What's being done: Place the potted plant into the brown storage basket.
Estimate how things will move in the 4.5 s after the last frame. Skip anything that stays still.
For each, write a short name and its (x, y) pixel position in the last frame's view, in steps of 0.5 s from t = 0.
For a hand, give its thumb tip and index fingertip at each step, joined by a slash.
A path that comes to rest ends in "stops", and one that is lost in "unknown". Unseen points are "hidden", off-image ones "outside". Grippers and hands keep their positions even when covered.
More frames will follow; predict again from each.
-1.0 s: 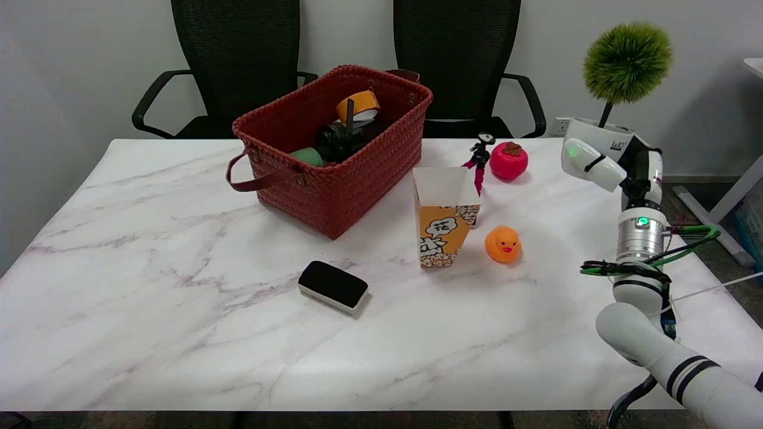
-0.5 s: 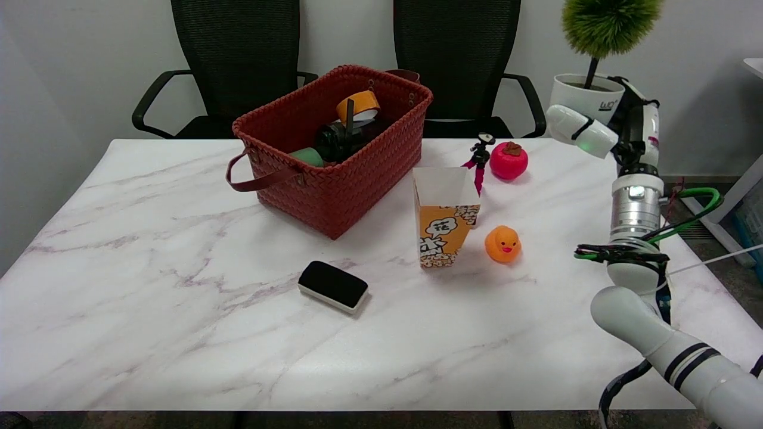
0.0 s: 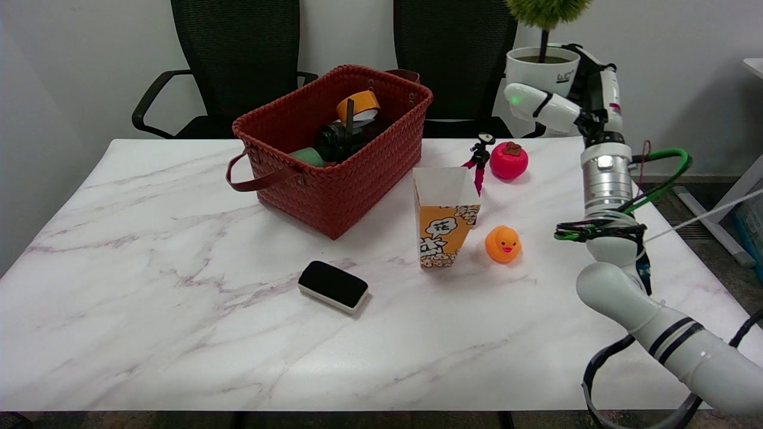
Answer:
green plant in white pot: (545, 32) (492, 24) (440, 16) (371, 28) (298, 45) (278, 87) (276, 104) (309, 142) stops
white five-fingered robot hand: (509, 92)/(564, 46) (465, 81)/(509, 35) (421, 71)/(454, 23) (371, 79)/(400, 27) (318, 92)/(346, 36) (297, 111)/(322, 59) (295, 121)/(317, 69) (310, 122)/(345, 39) (341, 75)/(385, 11) (423, 38)/(484, 0)

